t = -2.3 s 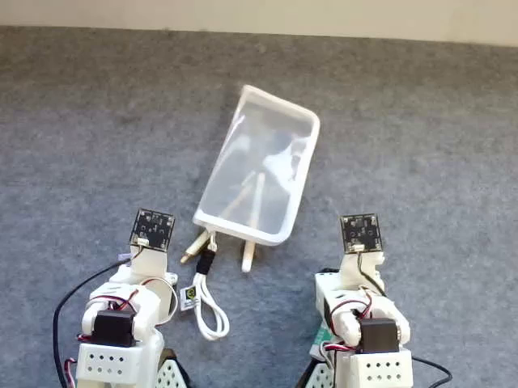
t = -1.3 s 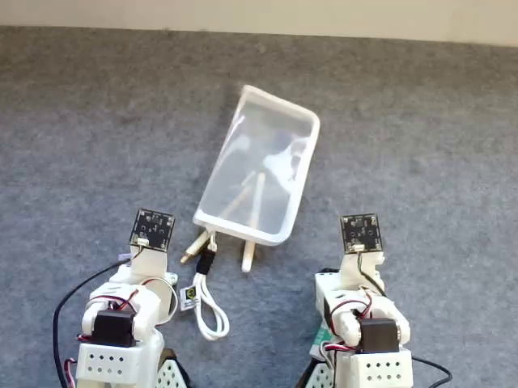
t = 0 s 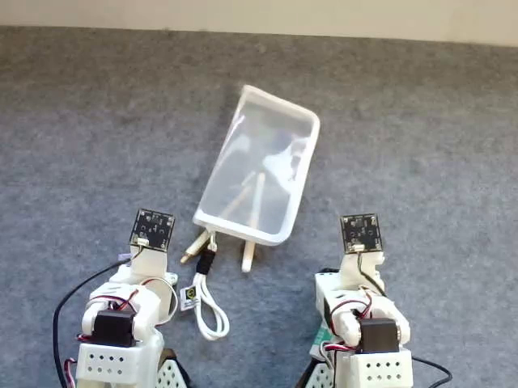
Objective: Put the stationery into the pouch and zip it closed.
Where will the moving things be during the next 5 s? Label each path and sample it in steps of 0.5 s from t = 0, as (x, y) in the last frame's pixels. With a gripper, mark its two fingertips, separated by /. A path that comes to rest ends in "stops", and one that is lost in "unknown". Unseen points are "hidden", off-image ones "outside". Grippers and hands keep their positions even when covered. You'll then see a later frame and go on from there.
left gripper: (146, 271)/(152, 272) (140, 268)/(147, 269) (135, 265)/(141, 266) (129, 263)/(136, 264) (131, 261)/(138, 263) (126, 262)/(133, 264) (125, 262)/(131, 264) (125, 262)/(131, 264) (117, 262)/(123, 263) (109, 263)/(116, 263) (109, 263)/(116, 263)
right gripper: (333, 270)/(342, 269) (333, 270)/(342, 269) (333, 270)/(342, 269) (333, 270)/(342, 269) (346, 264)/(354, 264) (363, 245)/(370, 245) (353, 223)/(363, 223) (290, 234)/(307, 226) (233, 249)/(255, 238) (204, 258)/(228, 246) (197, 260)/(223, 248)

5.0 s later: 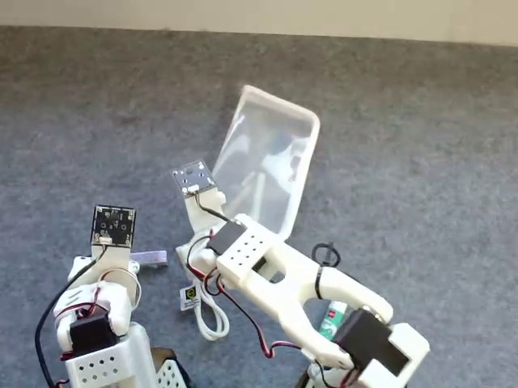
translucent white zipper pouch: (259, 166) (259, 166) (260, 167) (269, 167) (277, 167) (282, 169) (284, 172) (285, 172) (285, 173) (280, 173) (273, 175)
left gripper: (109, 263)/(116, 263) (109, 263)/(116, 263) (109, 263)/(116, 263) (113, 248)/(142, 250) (117, 233)/(168, 237) (144, 219)/(198, 227) (176, 204)/(230, 218) (193, 206)/(244, 222) (200, 202)/(252, 217) (205, 202)/(242, 213) (211, 205)/(223, 209)
right gripper: (197, 260)/(223, 248) (197, 265)/(217, 256) (206, 260)/(219, 254) (221, 249)/(234, 242) (236, 237)/(249, 231) (243, 234)/(258, 226) (248, 232)/(265, 222) (248, 232)/(266, 221) (248, 232)/(265, 221) (244, 246)/(260, 236) (242, 249)/(257, 239)

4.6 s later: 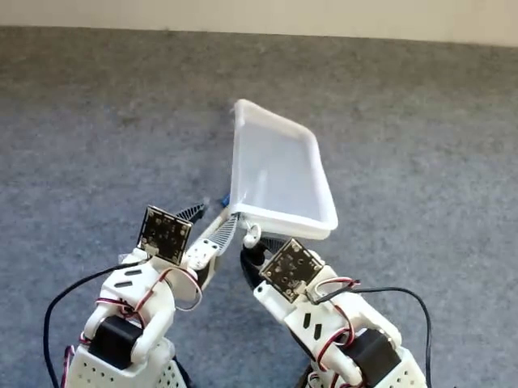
translucent white zipper pouch: (278, 173) (270, 176) (255, 178) (231, 174) (218, 171) (233, 171) (239, 177) (234, 189) (218, 191) (187, 185) (168, 181)
left gripper: (206, 203)/(239, 213) (206, 203)/(217, 208) (182, 197)/(188, 199) (157, 192)/(163, 192) (146, 188)/(152, 188) (147, 188)/(184, 196) (163, 192)/(197, 205) (171, 196)/(178, 202) (156, 197)/(164, 202) (125, 193)/(133, 198) (107, 191)/(114, 196)
right gripper: (243, 249)/(258, 239) (242, 249)/(257, 239) (243, 248)/(257, 238) (250, 243)/(264, 232) (256, 240)/(270, 229) (261, 234)/(276, 224) (249, 248)/(264, 237) (251, 246)/(269, 232) (269, 231)/(319, 211) (279, 223)/(343, 202) (272, 215)/(329, 200)

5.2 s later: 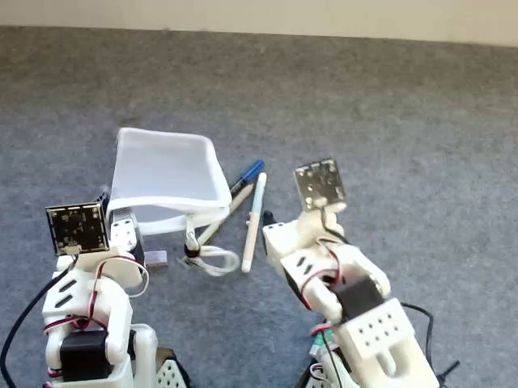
translucent white zipper pouch: (168, 181) (159, 181) (159, 181) (159, 181) (160, 183) (160, 183) (160, 186) (156, 179) (153, 166) (151, 158) (159, 154)
pastel pink and blue pen: (254, 222) (254, 222) (254, 222) (254, 222) (269, 224) (277, 232) (287, 236) (289, 237) (290, 237) (289, 237) (284, 237)
left gripper: (105, 191)/(113, 196) (98, 192)/(106, 198) (98, 192)/(106, 198) (98, 192)/(106, 198) (99, 194)/(106, 199) (99, 194)/(106, 199) (99, 195)/(107, 200) (94, 190)/(103, 194) (86, 174)/(95, 178) (85, 151)/(93, 154) (95, 151)/(102, 153)
right gripper: (266, 211)/(317, 199) (257, 214)/(299, 204) (251, 210)/(287, 204) (250, 206)/(281, 202) (265, 203)/(288, 201) (273, 207)/(287, 206) (282, 202)/(293, 201) (283, 202)/(295, 200) (283, 202)/(295, 200) (282, 202)/(293, 200) (276, 201)/(287, 199)

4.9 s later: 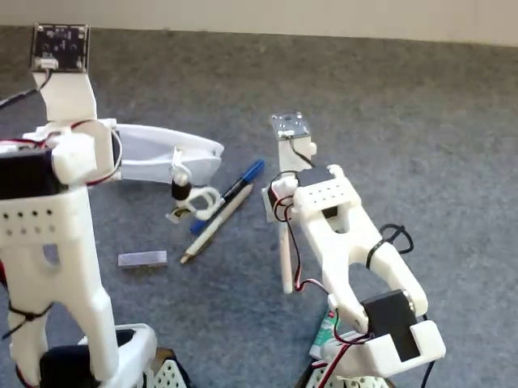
translucent white zipper pouch: (158, 154) (161, 153) stops
pastel pink and blue pen: (284, 240) (282, 224) (279, 208) (277, 192) (254, 154) (232, 120) (213, 105) (194, 90) (176, 90) hidden hidden
left gripper: (94, 151)/(101, 154) (98, 151)/(106, 153) (103, 152)/(110, 153) (108, 152)/(115, 152) (108, 152)/(115, 152) (108, 152)/(115, 152) (108, 152)/(115, 152) (108, 152)/(116, 152) (108, 152)/(116, 152) (107, 155)/(114, 155) (103, 155)/(110, 155)
right gripper: (276, 205)/(287, 202) (274, 189)/(287, 187) (273, 174)/(287, 172) (271, 159)/(287, 157) (252, 124)/(272, 120) (233, 93)/(255, 89) (213, 80)/(235, 74) (193, 66)/(215, 60) (171, 71)/(191, 62) (145, 107)/(164, 86) (135, 115)/(157, 92)

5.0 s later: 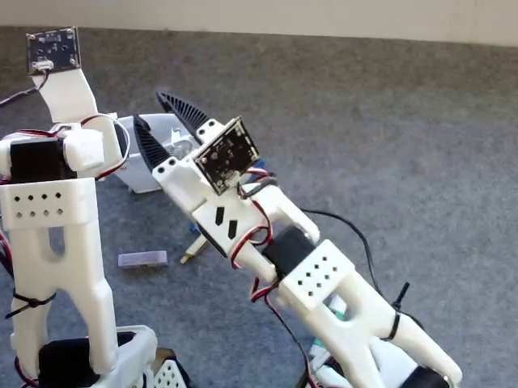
translucent white zipper pouch: (164, 151) (159, 147) (132, 141) stops
pastel pink and blue pen: hidden (163, 150) (148, 150) stops
blue and black marker: (227, 196) (227, 196) (227, 196) (227, 196) (227, 196) (227, 196) (229, 196) (231, 196) (231, 188) (230, 179) (225, 182)
cream pen with gold tip: (217, 223) (217, 223) (217, 223) (217, 223) (217, 223) (217, 223) (220, 225) (228, 231) stops
left gripper: (103, 155)/(110, 155) (94, 155)/(101, 155) (61, 157)/(69, 156) stops
right gripper: (135, 115)/(157, 92) (169, 120)/(193, 104) (201, 177)/(224, 162) (213, 183)/(237, 177) (224, 184)/(248, 186) (230, 179)/(251, 187) (232, 175)/(250, 182) (235, 169)/(246, 173) (234, 162)/(245, 165) (233, 152)/(244, 155) (223, 152)/(233, 153)

